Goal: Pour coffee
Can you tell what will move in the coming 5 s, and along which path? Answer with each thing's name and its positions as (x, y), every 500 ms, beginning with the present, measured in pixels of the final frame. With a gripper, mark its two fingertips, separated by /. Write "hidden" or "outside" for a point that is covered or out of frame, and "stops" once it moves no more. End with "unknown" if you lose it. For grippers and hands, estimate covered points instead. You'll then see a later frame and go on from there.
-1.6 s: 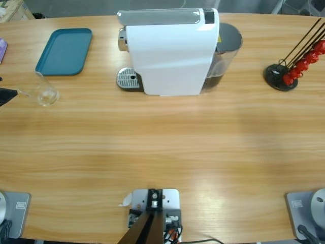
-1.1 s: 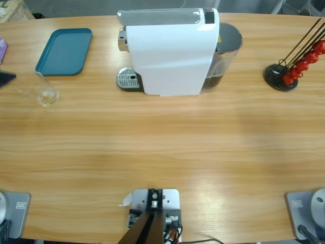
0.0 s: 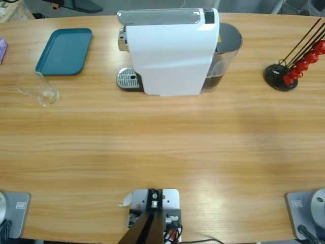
coffee machine lid lever: (159, 17) (159, 17) (159, 17) (159, 17) (167, 7) (192, 6) (198, 6) stops
robot's left gripper: (89, 4)/outside (104, 23)/(114, 4) (109, 14)/(114, 5) (111, 6)/(111, 6) outside outside (0, 50)/(25, 83) outside/(14, 126) stops
robot's right gripper: outside outside outside outside outside outside outside outside (316, 48)/outside outside outside

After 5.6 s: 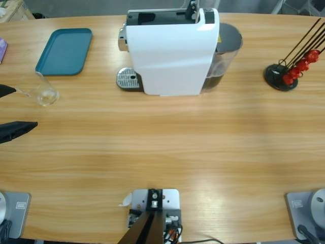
red coffee capsule: hidden hidden hidden hidden (135, 2) (140, 3) (141, 7) (142, 12) hidden hidden hidden
robot's left gripper: outside/(14, 126) outside/(15, 127) outside outside outside outside/(0, 132) outside/(0, 132) outside/(0, 132) outside/(0, 132) outside outside
robot's right gripper: outside outside outside outside outside outside (149, 1)/outside (152, 9)/(153, 1) (146, 26)/outside outside outside

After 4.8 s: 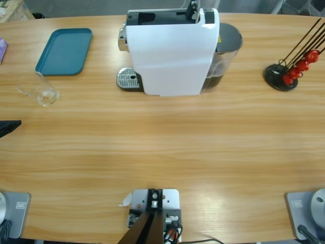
coffee machine lid lever: (198, 6) (198, 6) (194, 6) (189, 6) (186, 7) (184, 7) (184, 7) (190, 6) (197, 6) stops
robot's right gripper: outside outside outside outside outside outside outside (109, 20)/(115, 23) outside outside outside

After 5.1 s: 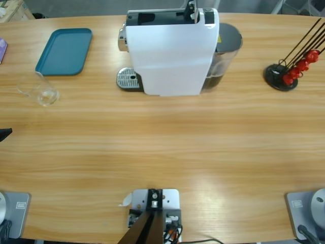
coffee machine lid lever: (196, 6) (190, 7) (181, 6) (167, 11) (159, 17) stops
robot's left gripper: outside outside outside outside outside outside outside/(1, 128) outside outside/(18, 94) outside/(26, 90) (12, 80)/(34, 89)
robot's right gripper: outside outside outside (131, 9)/(131, 9) (107, 4)/(150, 19) outside (287, 101)/outside (293, 118)/outside (288, 116)/outside (283, 118)/(320, 97) (289, 108)/outside

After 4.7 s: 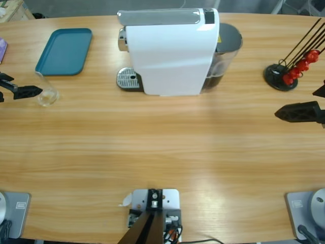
clear glass cup: (39, 89) (39, 89) (40, 88) (68, 68) (86, 68) (105, 68) (123, 68) stops
robot's left gripper: (3, 78)/(32, 91) (17, 80)/(29, 85) (27, 81)/(27, 81) (52, 55)/(52, 55) (93, 54)/(93, 54) (112, 53)/(112, 53) (116, 54)/(116, 54) (109, 43)/(123, 67) (88, 24)/(108, 49) (30, 57)/(56, 63) (13, 92)/(39, 101)
robot's right gripper: (289, 112)/outside (286, 106)/outside (290, 103)/outside (289, 103)/outside (293, 96)/outside (300, 95)/outside (300, 93)/outside (300, 94)/outside (303, 93)/outside (307, 6)/(307, 6) outside

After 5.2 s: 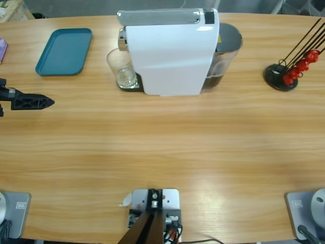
robot's left gripper: (13, 93)/(39, 101) (14, 94)/(40, 101) (18, 98)/(43, 108) (11, 74)/(32, 93) (13, 74)/(33, 95) (13, 74)/(33, 95) (13, 74)/(33, 95) (14, 74)/(34, 96) (14, 75)/(35, 97) stops
robot's right gripper: outside outside outside outside (216, 0)/(216, 0) (216, 2)/(216, 2) outside outside outside outside (202, 6)/outside

